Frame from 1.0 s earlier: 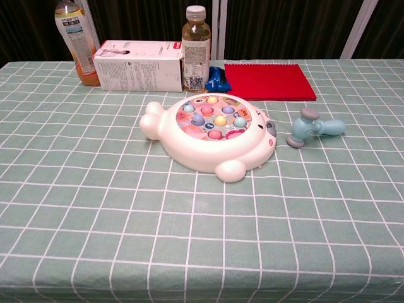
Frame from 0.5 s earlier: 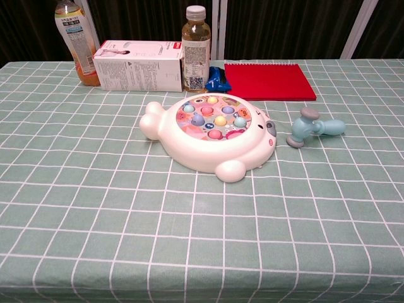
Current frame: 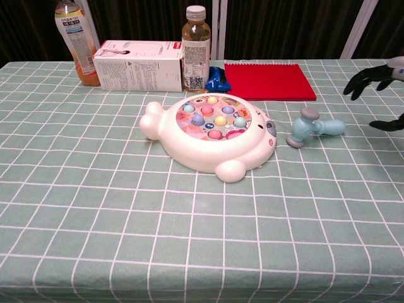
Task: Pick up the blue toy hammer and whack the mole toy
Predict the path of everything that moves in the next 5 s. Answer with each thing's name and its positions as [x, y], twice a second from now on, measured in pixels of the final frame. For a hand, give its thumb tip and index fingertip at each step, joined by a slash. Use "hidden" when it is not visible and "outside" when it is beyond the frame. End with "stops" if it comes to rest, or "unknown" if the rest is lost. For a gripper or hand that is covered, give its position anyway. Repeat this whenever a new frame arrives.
blue toy hammer: [314, 128] [314, 128] [314, 127] [314, 127] [314, 127] [313, 127] [312, 127] [319, 108] [294, 89] [254, 101] [249, 88]
right five-fingered robot hand: [370, 124]/[352, 99] [323, 129]/[312, 114] [318, 132]/[307, 113] [316, 131]/[308, 113] [316, 131]/[309, 114] [314, 132]/[308, 114] [313, 132]/[308, 114] [322, 114]/[315, 95] [298, 95]/[288, 73] [254, 104]/[240, 84] [248, 93]/[233, 71]

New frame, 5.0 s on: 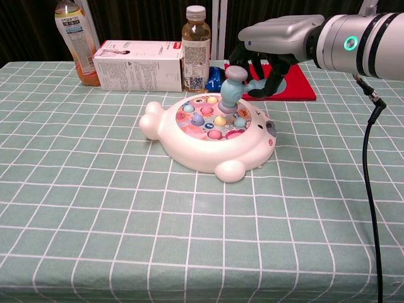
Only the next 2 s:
blue toy hammer: [249, 88] [241, 94] [299, 87] [318, 116] [315, 124]
right five-fingered robot hand: [248, 93]/[233, 71] [241, 100]/[226, 79] [300, 93]/[288, 71] [318, 122]/[311, 102] [317, 131]/[301, 113]

